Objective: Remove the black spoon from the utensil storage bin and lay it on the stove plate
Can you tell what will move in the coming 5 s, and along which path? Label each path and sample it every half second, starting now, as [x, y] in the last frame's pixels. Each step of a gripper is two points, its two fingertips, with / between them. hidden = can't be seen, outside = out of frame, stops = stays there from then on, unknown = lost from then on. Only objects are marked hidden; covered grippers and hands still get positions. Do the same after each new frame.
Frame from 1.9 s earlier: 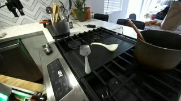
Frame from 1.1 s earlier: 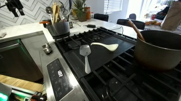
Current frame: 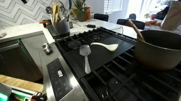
black slotted spoon: [68, 15] [68, 15] [68, 15] [68, 15] [68, 15] [68, 15] [68, 15] [68, 13] [67, 10] [67, 8] [65, 4]

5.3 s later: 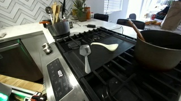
black slotted spoon: [64, 2] [63, 0] [64, 0] [61, 0] [58, 0] [64, 3] [72, 22] [81, 36] [84, 39] [85, 39] [87, 40]
black robot gripper: outside outside outside outside outside outside [80, 20]/[83, 19] [86, 36]/[90, 36] [85, 34]/[91, 34] [83, 27]/[90, 27] [79, 18]/[88, 19]

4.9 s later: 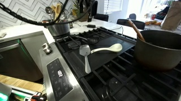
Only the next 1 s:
black robot gripper: [80, 20]/[89, 22] [69, 4]/[79, 4] outside

